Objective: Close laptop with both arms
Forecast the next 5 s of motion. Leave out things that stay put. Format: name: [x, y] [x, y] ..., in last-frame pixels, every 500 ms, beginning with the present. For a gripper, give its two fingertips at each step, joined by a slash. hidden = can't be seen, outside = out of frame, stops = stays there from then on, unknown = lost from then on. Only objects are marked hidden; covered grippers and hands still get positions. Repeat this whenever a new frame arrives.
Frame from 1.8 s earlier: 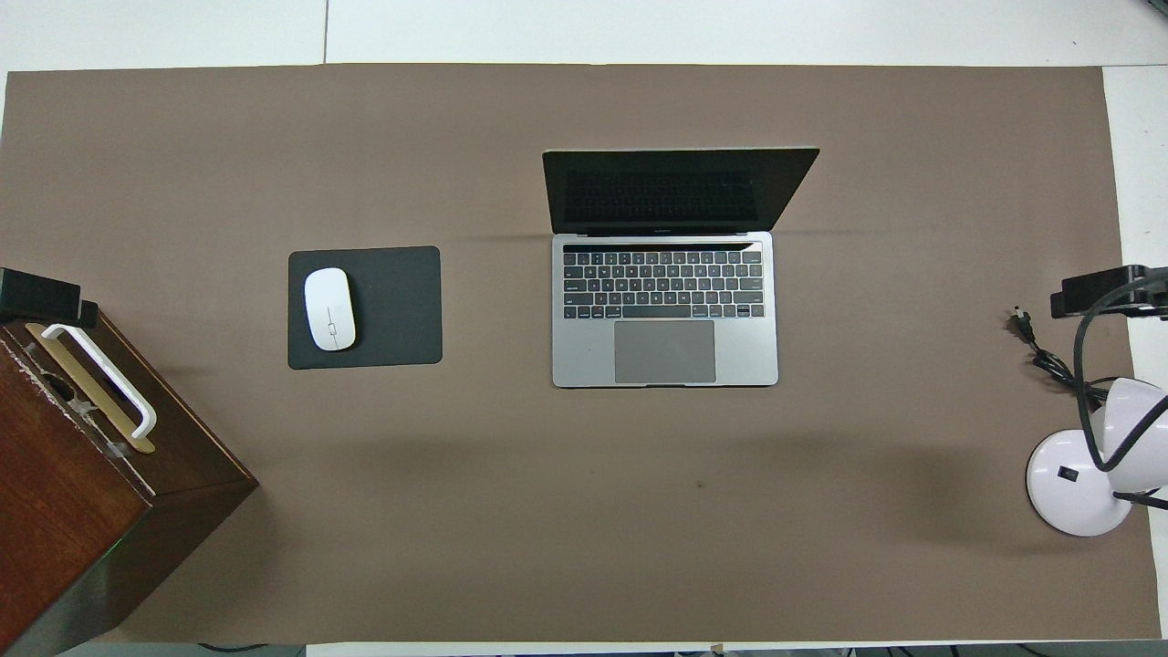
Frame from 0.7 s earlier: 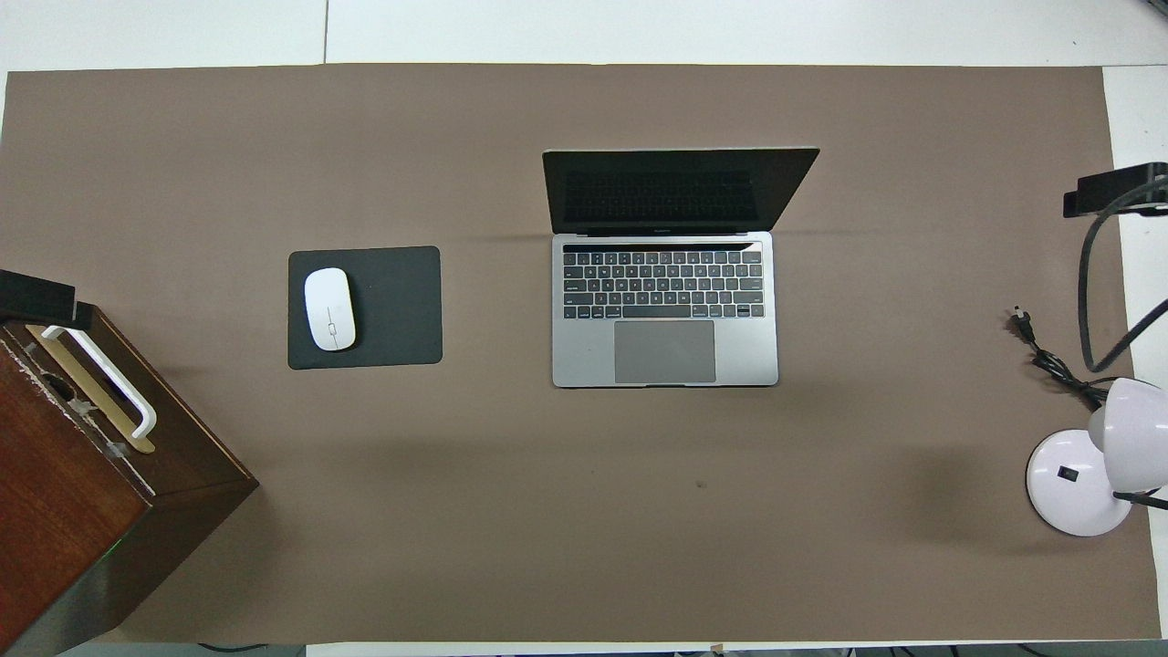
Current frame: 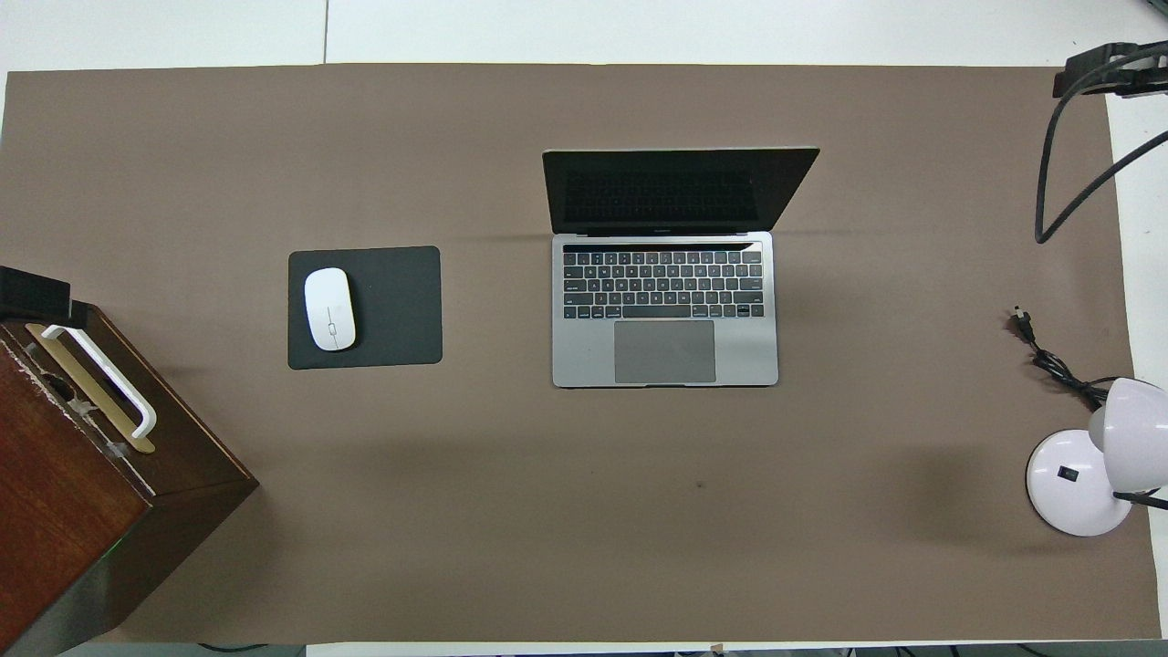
robot's left gripper: [73, 315]/outside [34, 305]/[30, 306] [147, 251]/[146, 251] [359, 286]/[359, 286] [451, 329]/[450, 329] [528, 335]/[527, 335] [552, 343]/[551, 342] [562, 349]/[561, 348] [569, 360]/[568, 360] stops
robot's right gripper: [1126, 79]/[1060, 80] [1046, 18]/[1045, 18] outside outside [749, 33]/[749, 33] [690, 70]/[689, 70] [664, 101]/[663, 100] [679, 101]/[678, 101] [685, 120]/[684, 120] [679, 134]/[679, 134] [670, 165]/[670, 165]

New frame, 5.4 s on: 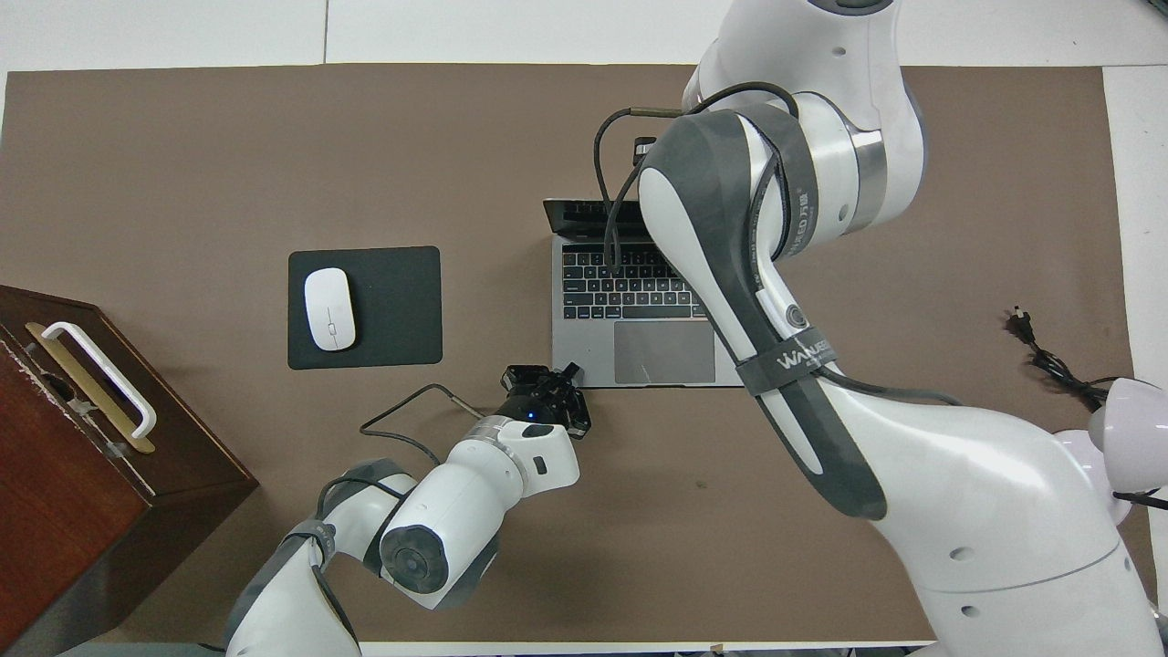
robot's right gripper: [674, 189]/[674, 189] [678, 217]/[677, 217] [686, 246]/[685, 246] [677, 267]/[676, 267] [668, 280]/[668, 280] [665, 289]/[665, 289] [665, 291]/[665, 291] [665, 293]/[664, 293] [670, 292]/[670, 291] [743, 225]/[743, 225] [880, 147]/[879, 147]

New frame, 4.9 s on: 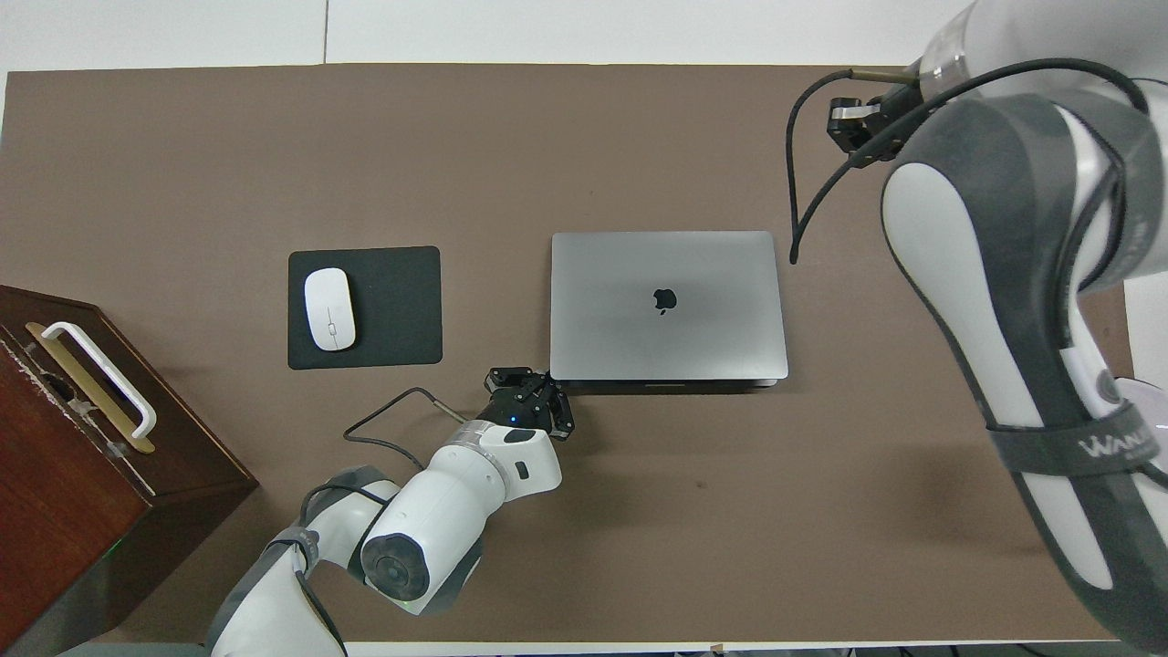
robot's left gripper: [558, 366]/[557, 366] [537, 369]/[536, 369] [497, 371]/[496, 371] [434, 359]/[434, 359] [307, 324]/[306, 324] [202, 301]/[161, 292] [142, 281]/[45, 281] [31, 274]/outside [72, 256]/outside [80, 264]/outside [90, 292]/outside
robot's right gripper: [859, 155]/[858, 155] [993, 147]/[951, 143] [1149, 221]/[1040, 219] outside/[1107, 240] outside/[1108, 236] outside/[1122, 246] outside/[1108, 240] outside/[1102, 242] outside/[1100, 250] outside/[1095, 297] outside/[1094, 306]

